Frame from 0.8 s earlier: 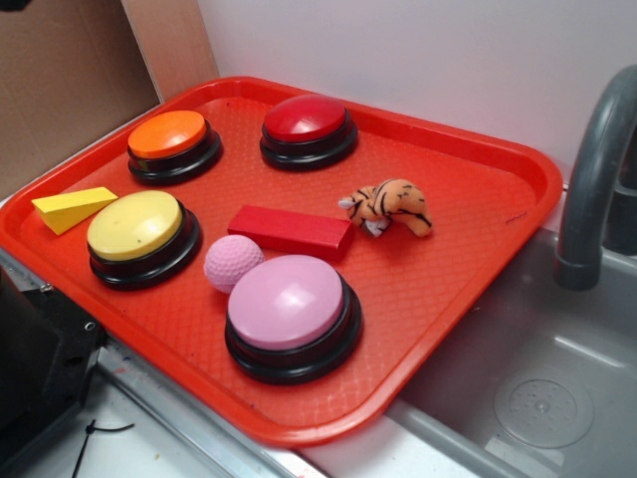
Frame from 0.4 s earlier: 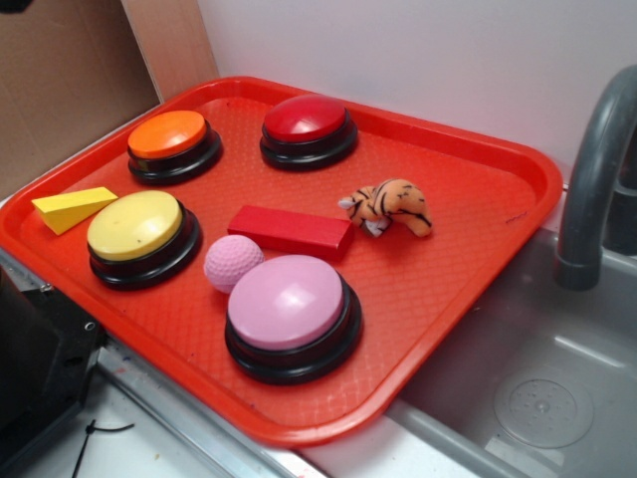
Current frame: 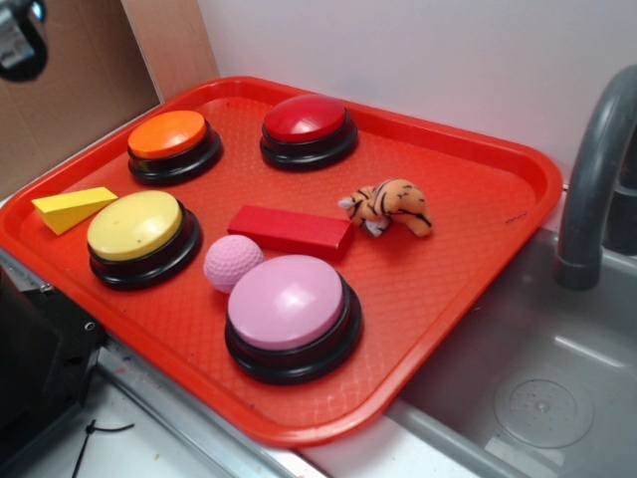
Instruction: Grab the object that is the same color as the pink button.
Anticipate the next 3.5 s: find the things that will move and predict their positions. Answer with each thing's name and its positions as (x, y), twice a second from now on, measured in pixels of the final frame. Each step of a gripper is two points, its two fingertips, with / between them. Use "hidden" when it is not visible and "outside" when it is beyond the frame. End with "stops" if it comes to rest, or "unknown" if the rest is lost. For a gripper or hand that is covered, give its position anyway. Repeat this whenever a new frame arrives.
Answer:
pink golf ball: (234, 264) (234, 264) (234, 264) (234, 264) (238, 265) (225, 260) (221, 208) (210, 126)
robot's right gripper: (45, 25)/(53, 57) (140, 75)/(106, 137) (217, 160)/(169, 222) (253, 221)/(200, 279) (277, 254)/(229, 303) (257, 251)/(223, 285) (237, 214)/(215, 242) (232, 122)/(241, 142)

